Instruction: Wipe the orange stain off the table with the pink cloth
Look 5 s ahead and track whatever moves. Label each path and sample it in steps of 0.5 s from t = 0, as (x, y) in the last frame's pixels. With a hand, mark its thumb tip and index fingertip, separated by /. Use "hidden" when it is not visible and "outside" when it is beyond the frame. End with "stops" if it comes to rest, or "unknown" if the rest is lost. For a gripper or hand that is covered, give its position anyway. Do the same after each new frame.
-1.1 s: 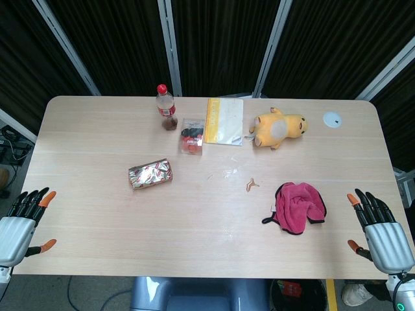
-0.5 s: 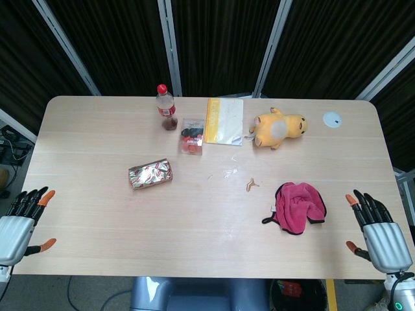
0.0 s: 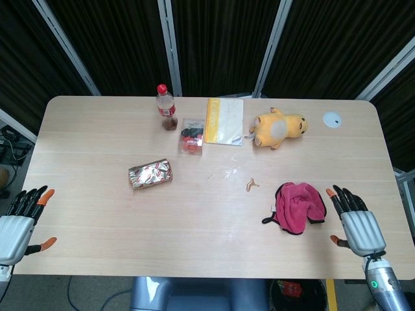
pink cloth with black trim: (299, 207) (299, 207) (299, 207) (299, 207) (294, 206) (285, 202) (268, 197) (246, 197) (235, 197) (257, 190) (281, 185)
right robot hand: (331, 236)/(327, 189) (313, 227)/(308, 183) (308, 218)/(304, 177) (307, 214)/(305, 180) (302, 209)/(301, 190) (293, 202)/(291, 192) (275, 194)/(273, 186) (250, 194)/(248, 186) (244, 192)/(243, 184) (279, 185)/(278, 176) (302, 183)/(302, 175)

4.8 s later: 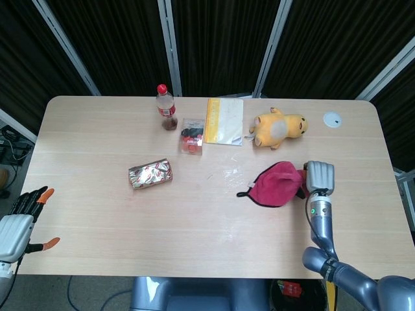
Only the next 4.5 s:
pink cloth with black trim: (278, 185) (285, 186) (266, 188) (249, 187) (276, 181) (306, 187) (316, 207) (321, 212) stops
right robot hand: (303, 181)/(304, 174) (299, 185)/(299, 178) (272, 190)/(271, 182) (258, 188)/(258, 180) (290, 181)/(292, 175) (321, 186)/(324, 177) (337, 206)/(344, 156) (349, 222)/(345, 172) (343, 223)/(344, 174) (350, 238)/(357, 190)

